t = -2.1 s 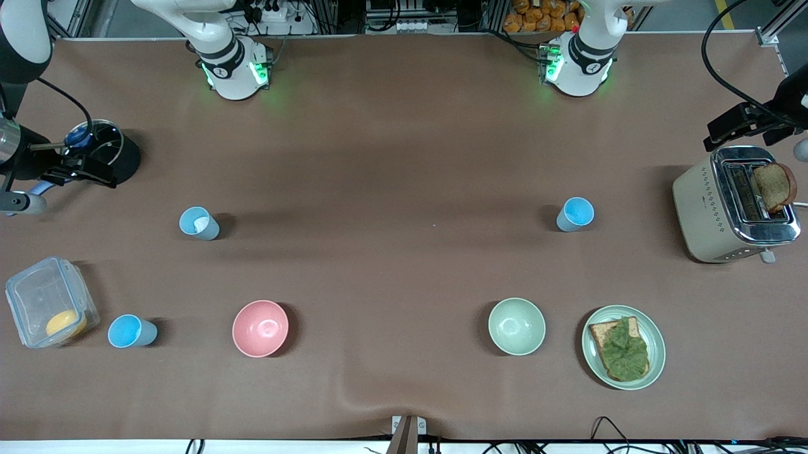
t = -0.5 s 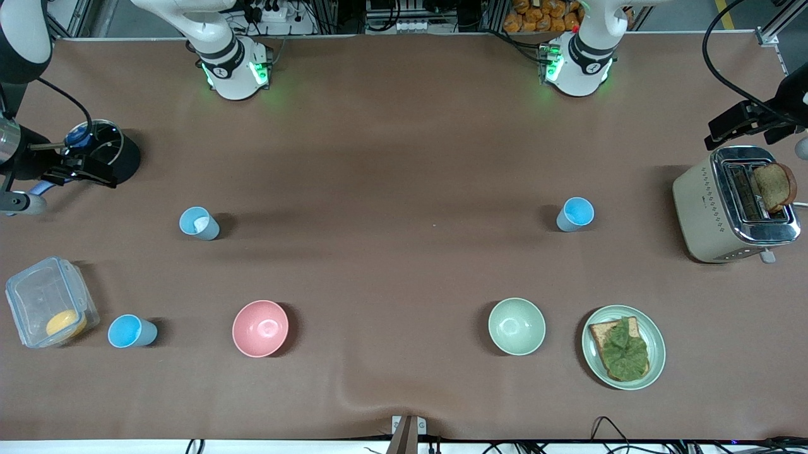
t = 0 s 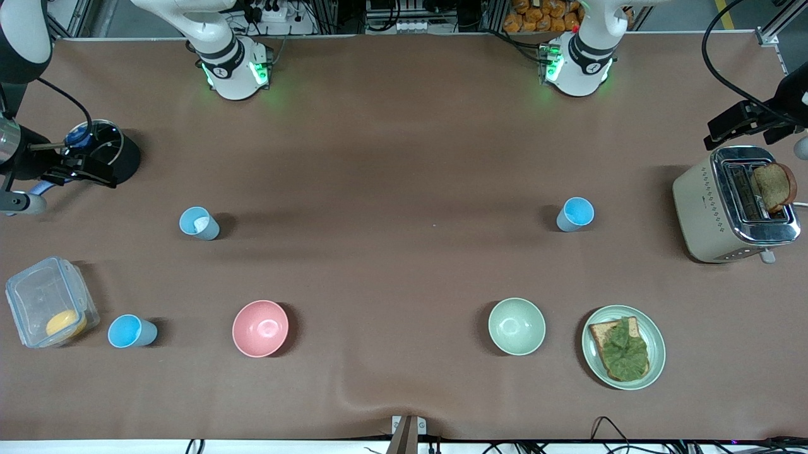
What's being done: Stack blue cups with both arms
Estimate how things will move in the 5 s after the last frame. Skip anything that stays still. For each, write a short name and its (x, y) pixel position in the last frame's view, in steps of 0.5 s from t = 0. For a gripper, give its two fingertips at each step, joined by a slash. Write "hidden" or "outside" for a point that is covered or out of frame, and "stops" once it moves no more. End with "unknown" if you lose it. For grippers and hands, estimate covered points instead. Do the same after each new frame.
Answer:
light blue cup: (199, 223) (199, 223) (199, 223) (199, 223) (199, 223) (199, 223) (199, 223) (199, 223) (199, 223) (255, 219) (316, 213)
robot's right gripper: (66, 181)/(114, 183) (66, 181)/(114, 183) (66, 181)/(114, 183) (66, 181)/(114, 183) (67, 181)/(115, 183) (96, 202)/(137, 204) (139, 223)/(174, 220) (153, 220)/(186, 216) (173, 219)/(192, 217) (192, 215)/(193, 215) (276, 210)/(277, 210)

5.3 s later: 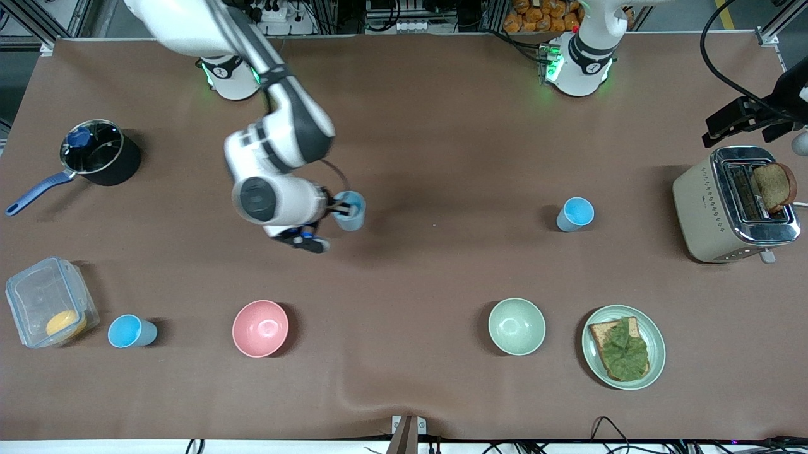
light blue cup: (350, 211) (399, 217) (404, 219) stops
robot's left gripper: (707, 143)/(762, 137) (707, 143)/(762, 137) (707, 143)/(762, 137) (707, 143)/(762, 137) (708, 143)/(763, 137) (700, 143)/(754, 139) (674, 175)/(723, 172) (623, 215)/(665, 213) (580, 226)/(620, 228) (550, 221)/(585, 223) (547, 216)/(582, 217)
robot's right gripper: (338, 203)/(339, 203) (390, 209)/(391, 209) (393, 214)/(397, 215) (338, 218)/(367, 228) (199, 242)/(237, 251) (118, 208)/(160, 211) (67, 170)/(114, 175) (58, 168)/(106, 173) stops

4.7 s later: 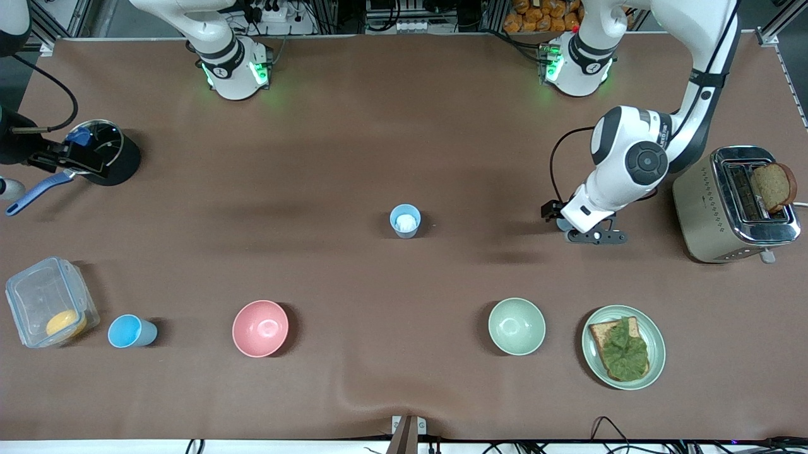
blue cup: (576, 214) (576, 214) (575, 214) (558, 222) (527, 223) (446, 201) (403, 195) (409, 208) stops
robot's left gripper: (548, 219)/(583, 220) (547, 215)/(581, 216) (555, 214)/(568, 215) (566, 220)/(567, 220) (515, 213)/(516, 213) (425, 182)/(426, 182) (389, 186)/(390, 186) (399, 201)/(400, 201) (391, 195)/(392, 196) (394, 199)/(395, 199) (395, 206)/(403, 208)
robot's right gripper: (58, 168)/(106, 173) (58, 168)/(106, 173) (58, 168)/(106, 173) (62, 168)/(110, 172) (66, 171)/(114, 175) (72, 179)/(118, 183) (72, 180)/(118, 184) (75, 185)/(121, 189) stops

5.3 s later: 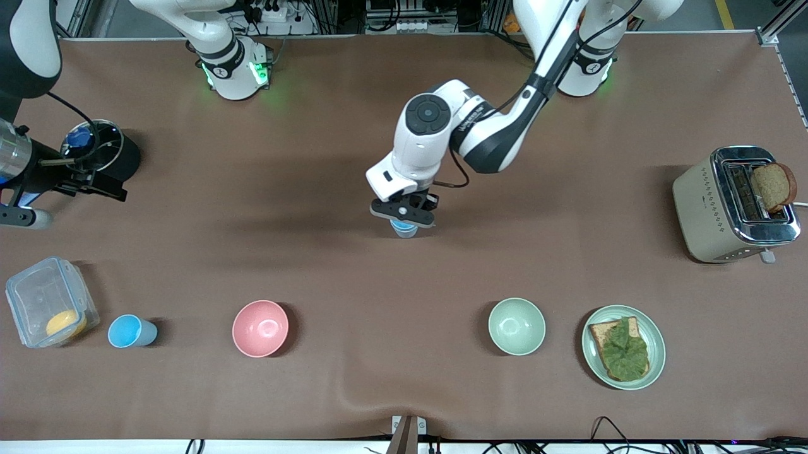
robot's left gripper: (396, 211)/(409, 214) (472, 233)/(510, 236) (656, 184)/(703, 181) (713, 150)/(761, 140) (699, 155)/(744, 142) (709, 165)/(755, 152) stops
robot's right gripper: (77, 192)/(123, 197) (86, 197)/(131, 201) (95, 196)/(141, 199) (72, 188)/(122, 185) (83, 229)/(132, 226) (92, 194)/(139, 195) (77, 172)/(124, 176) (47, 165)/(95, 172) (35, 154)/(83, 162) (28, 163)/(78, 171) (30, 163)/(80, 172)

